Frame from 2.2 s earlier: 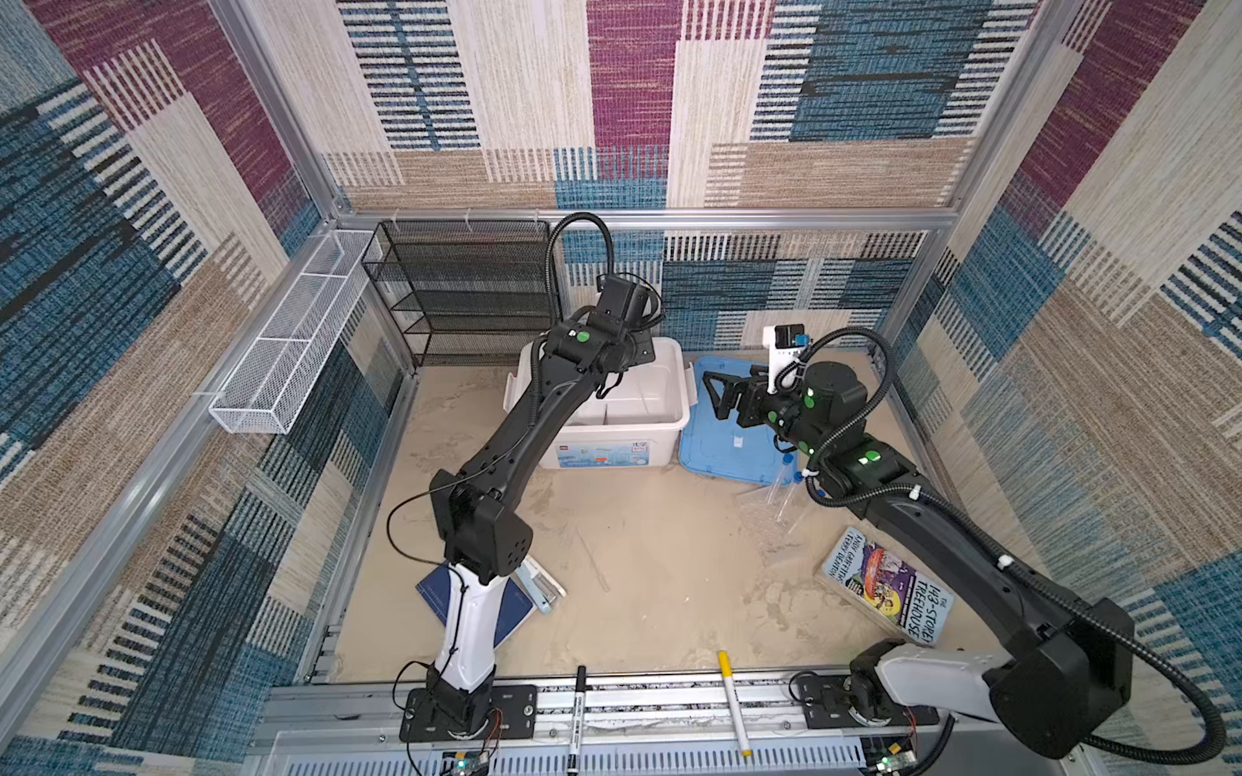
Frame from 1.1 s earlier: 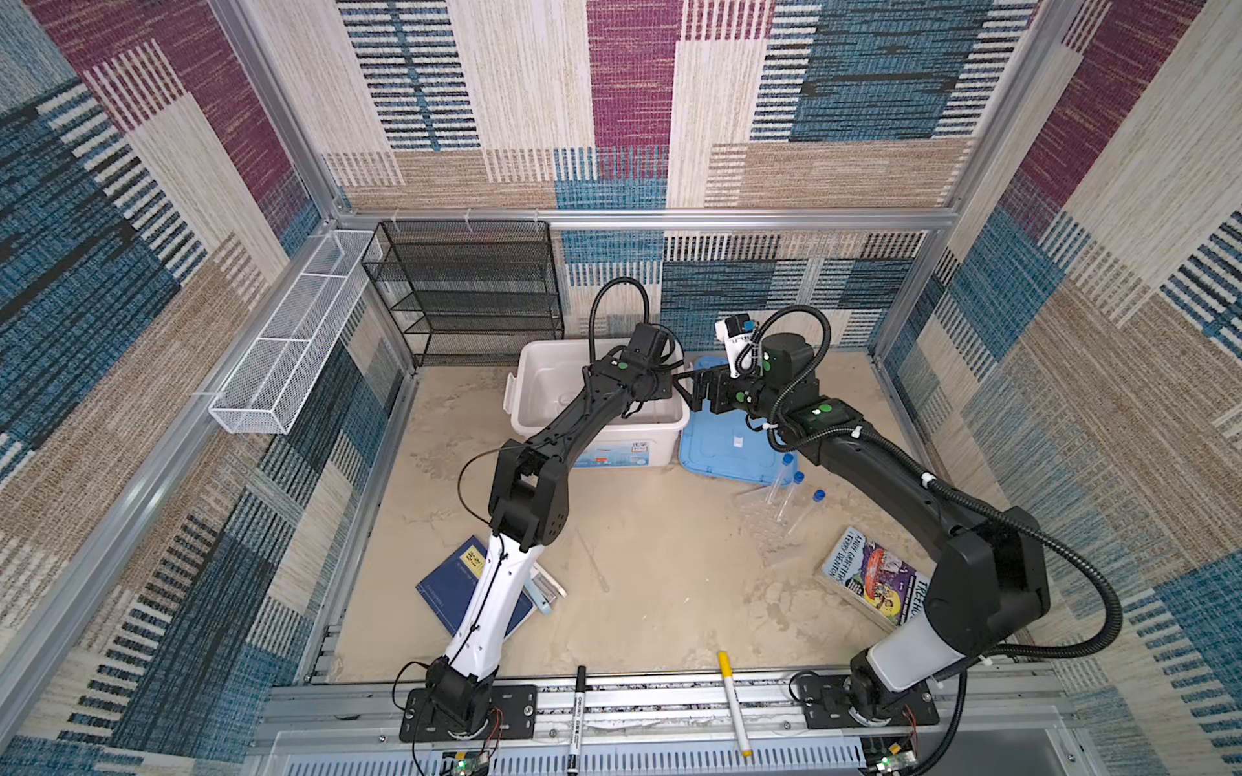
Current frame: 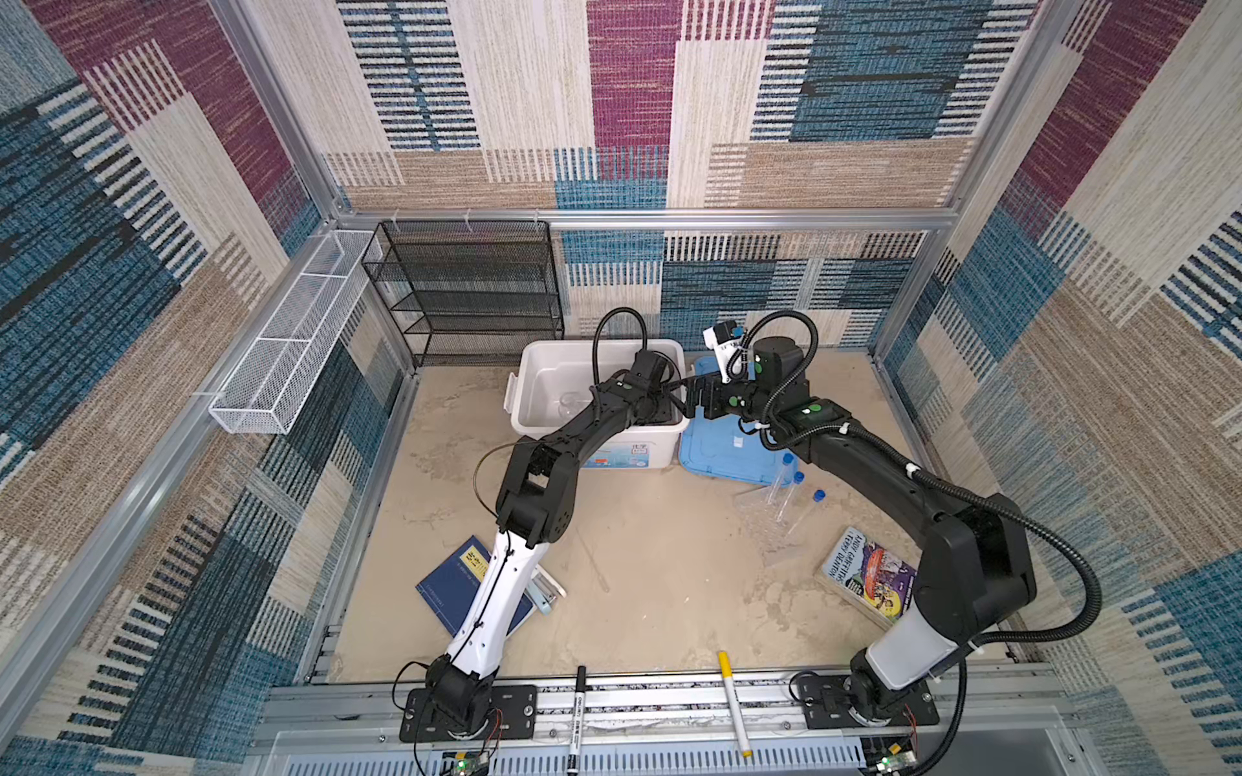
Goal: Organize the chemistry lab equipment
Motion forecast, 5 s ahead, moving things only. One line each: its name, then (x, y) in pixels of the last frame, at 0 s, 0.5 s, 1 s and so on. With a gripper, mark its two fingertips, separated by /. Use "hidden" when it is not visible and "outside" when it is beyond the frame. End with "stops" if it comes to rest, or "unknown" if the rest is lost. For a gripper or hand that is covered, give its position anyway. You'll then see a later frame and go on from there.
robot's left gripper: (650, 410)/(664, 409) (634, 396)/(664, 393) (618, 361)/(665, 355) (596, 381)/(641, 371) (567, 497)/(613, 481) (574, 585)/(612, 562) (583, 595)/(611, 574) (589, 586)/(606, 573) (596, 586)/(605, 580) (601, 582)/(602, 581) (593, 553)/(595, 551)
robot's right gripper: (664, 388)/(697, 380) (666, 385)/(700, 377) (675, 373)/(712, 362) (687, 399)/(724, 380) (651, 483)/(687, 459) (641, 510)/(678, 487) (638, 516)/(674, 493) (638, 512)/(675, 490) (641, 514)/(678, 492) (640, 514)/(677, 492) (636, 502)/(669, 479)

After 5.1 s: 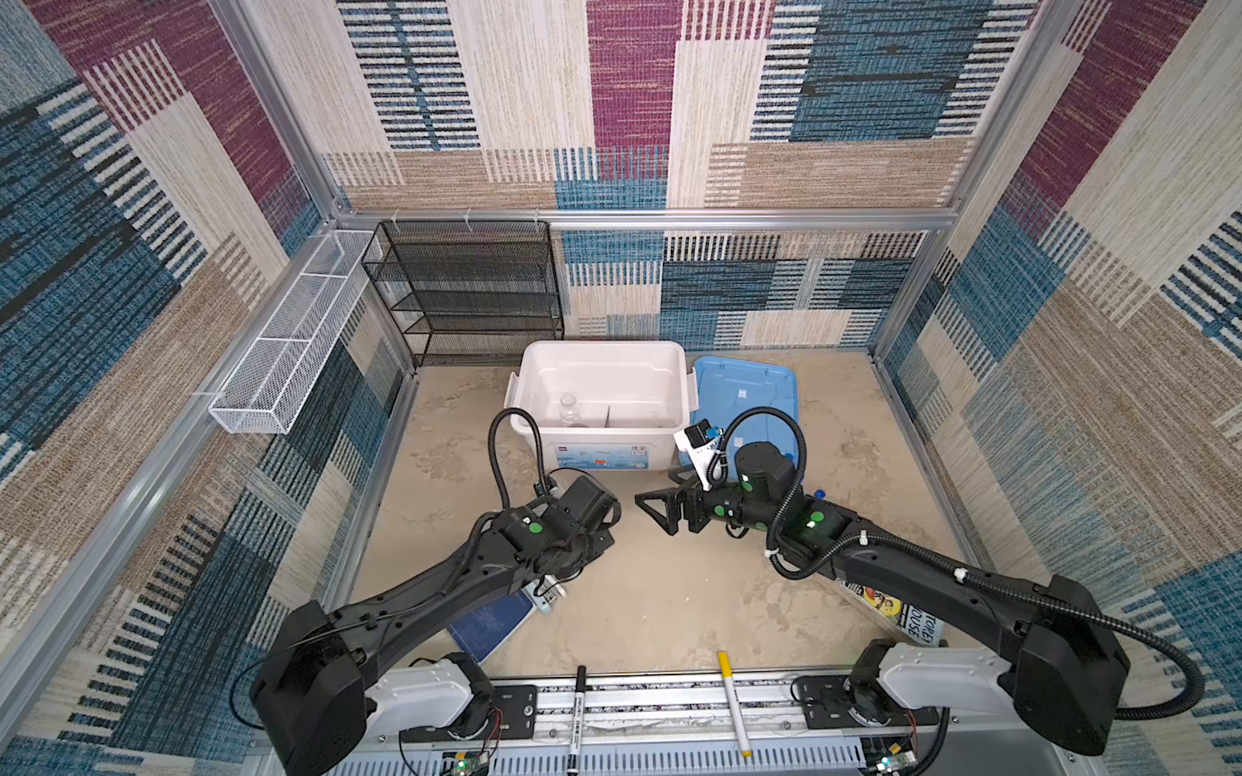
robot's left gripper: (593, 540)/(594, 539) (599, 475)/(601, 475) (616, 429)/(618, 429) (637, 397)/(640, 397) (646, 405)/(650, 404) (650, 419)/(656, 418) (646, 430)/(658, 428) (626, 417)/(667, 409) (625, 381)/(669, 371) (635, 388)/(679, 381) (641, 438)/(681, 429)
robot's right gripper: (638, 497)/(669, 474) (669, 452)/(699, 434) (678, 433)/(711, 417) (673, 396)/(706, 385) (669, 389)/(706, 380) (673, 387)/(708, 378) (674, 388)/(709, 377) (676, 384)/(712, 372) (705, 361)/(751, 347) (758, 370)/(807, 370) (785, 408)/(825, 417)

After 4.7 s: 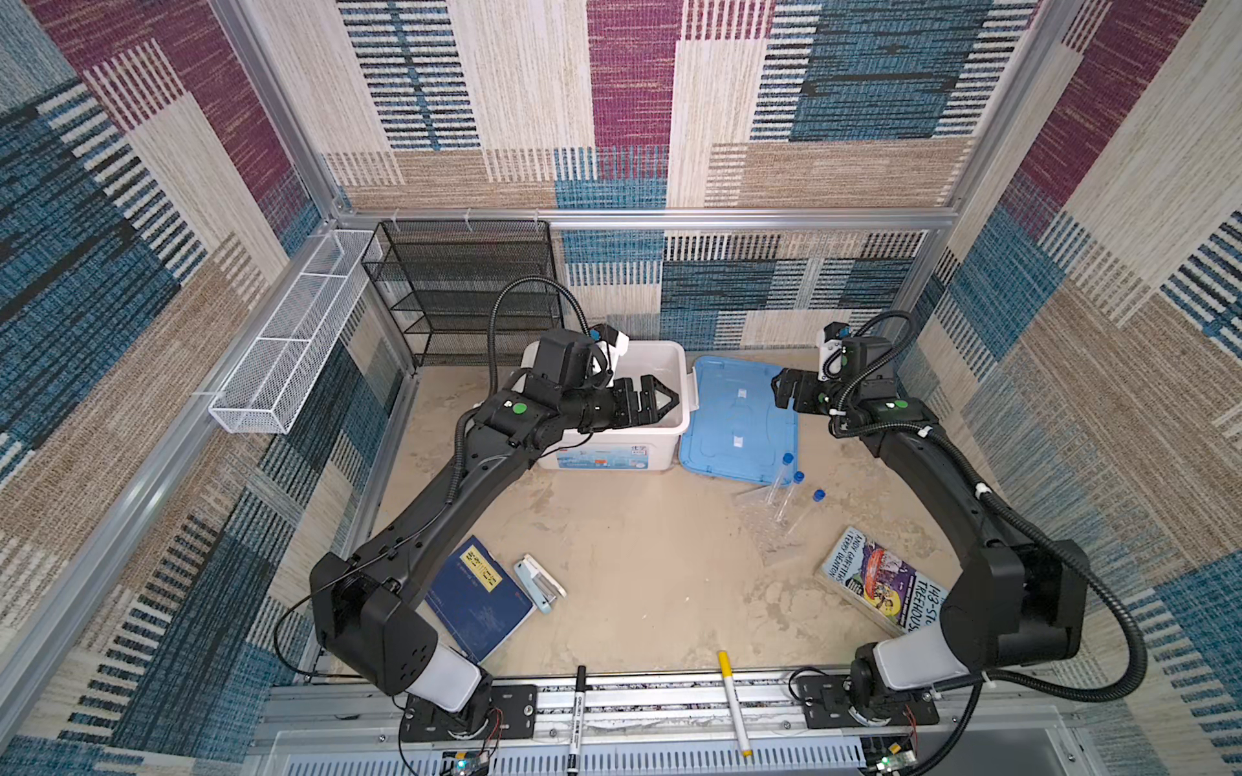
blue bin lid: (739, 421) (739, 421) (739, 421) (739, 421) (741, 421) (749, 404) (759, 375) (767, 347) (765, 330) (738, 351) (725, 361)
robot's left gripper: (637, 409)/(678, 401) (654, 448)/(694, 443) (653, 463)/(693, 458) (653, 468)/(693, 462) (652, 464)/(692, 458) (644, 465)/(685, 461) (642, 455)/(683, 454) (643, 439)/(684, 438) (644, 417)/(683, 419) (666, 407)/(692, 407) (676, 408)/(682, 408)
robot's right gripper: (775, 382)/(822, 388) (788, 422)/(820, 431) (792, 434)/(811, 439) (794, 441)/(805, 443) (797, 436)/(798, 436) (808, 411)/(810, 411) (831, 376)/(833, 376) (857, 346)/(859, 346) (837, 350)/(839, 350) (812, 373)/(814, 373) (790, 381)/(793, 381)

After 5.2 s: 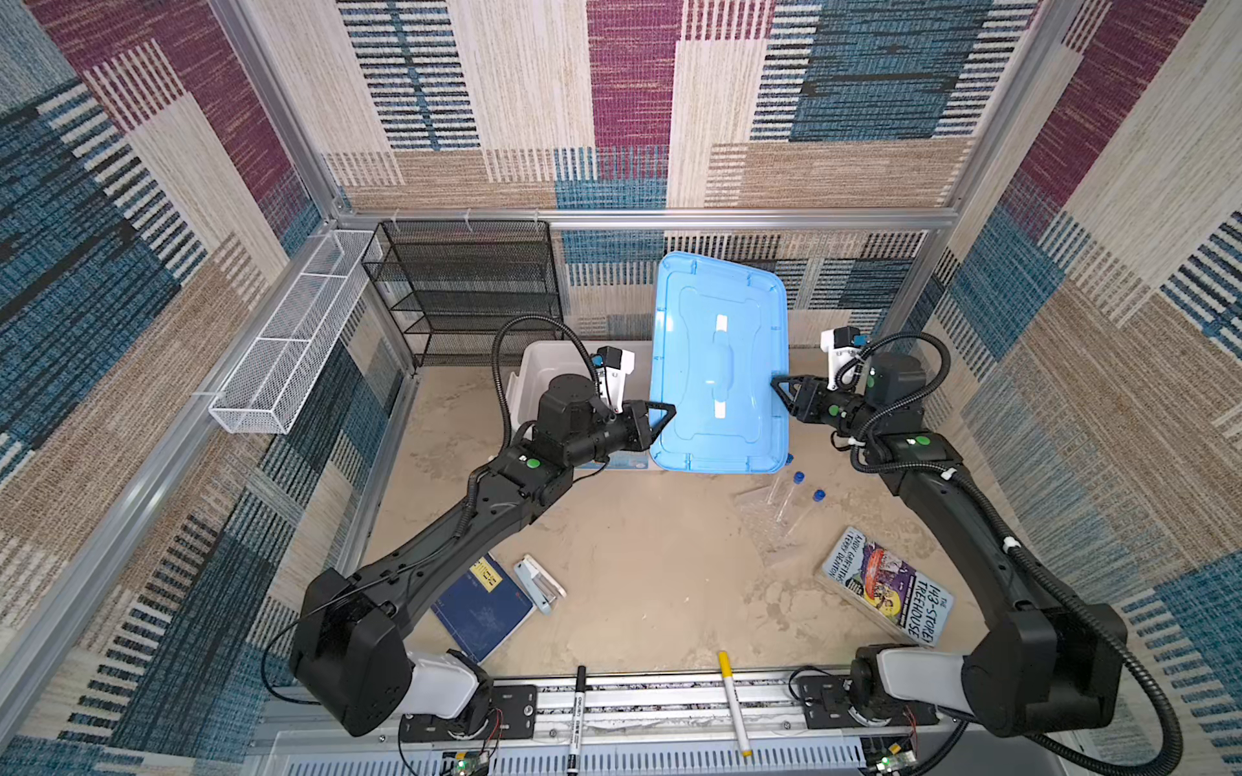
blue bin lid: (720, 365) (654, 310) (642, 324) (630, 338) (620, 358) (613, 383) (607, 383) stops
robot's left gripper: (667, 408)/(672, 408) (601, 363)/(609, 365) (552, 353)/(560, 357) (571, 362)/(577, 368) (592, 383)/(599, 393) (603, 407)/(612, 420) (611, 433)/(621, 445) (611, 430)/(623, 441) (609, 426)/(627, 439) (536, 401)/(566, 396) (516, 423)/(544, 413)
robot's right gripper: (772, 380)/(786, 382) (754, 345)/(782, 349) (727, 314)/(753, 321) (720, 283)/(743, 297) (711, 294)/(732, 311) (698, 339)/(714, 355) (683, 382)/(697, 394) stops

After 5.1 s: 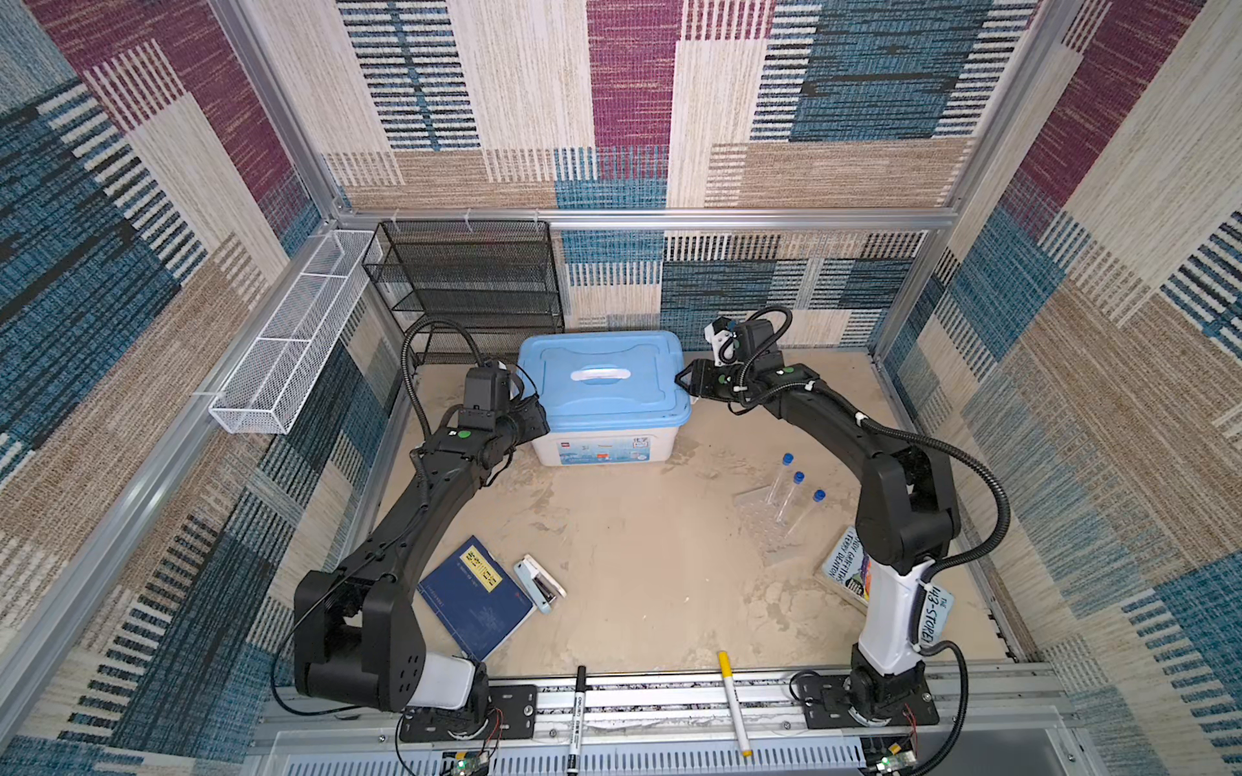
robot's left gripper: (518, 423)/(546, 412) (511, 409)/(541, 397) (504, 405)/(538, 387) (519, 409)/(548, 390) (520, 402)/(545, 388) (523, 404)/(549, 398) stops

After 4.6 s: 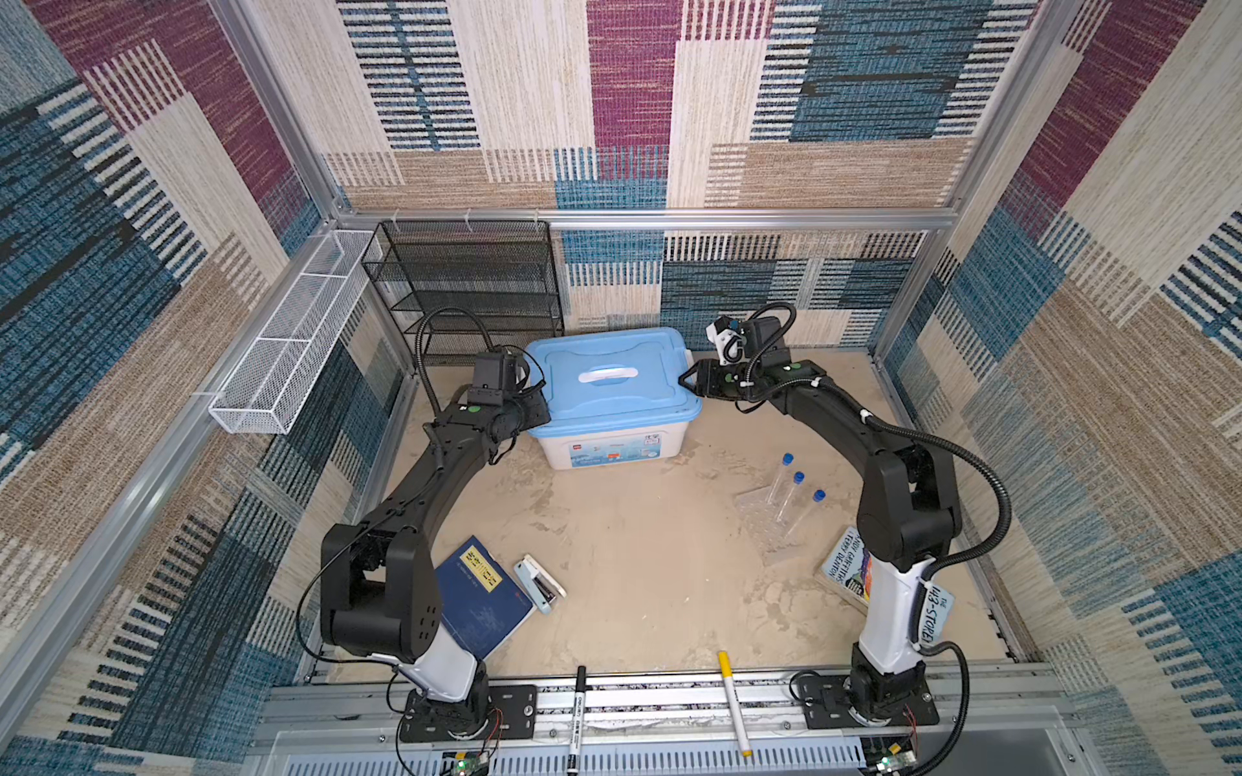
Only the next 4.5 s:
robot's left gripper: (521, 412)/(547, 404) (524, 412)/(549, 403) (528, 410)/(555, 401) (516, 403)/(552, 390) (460, 431)/(512, 416) (454, 463)/(504, 449) (457, 469)/(507, 464) (457, 477)/(505, 472) (471, 470)/(517, 468) (476, 464)/(522, 465)
robot's right gripper: (679, 380)/(696, 383) (682, 378)/(698, 379) (687, 386)/(704, 387) (691, 381)/(718, 385) (774, 363)/(823, 371) (856, 417)/(905, 440) (864, 453)/(914, 476) (827, 454)/(877, 466) (811, 451)/(860, 455) (805, 452)/(854, 454)

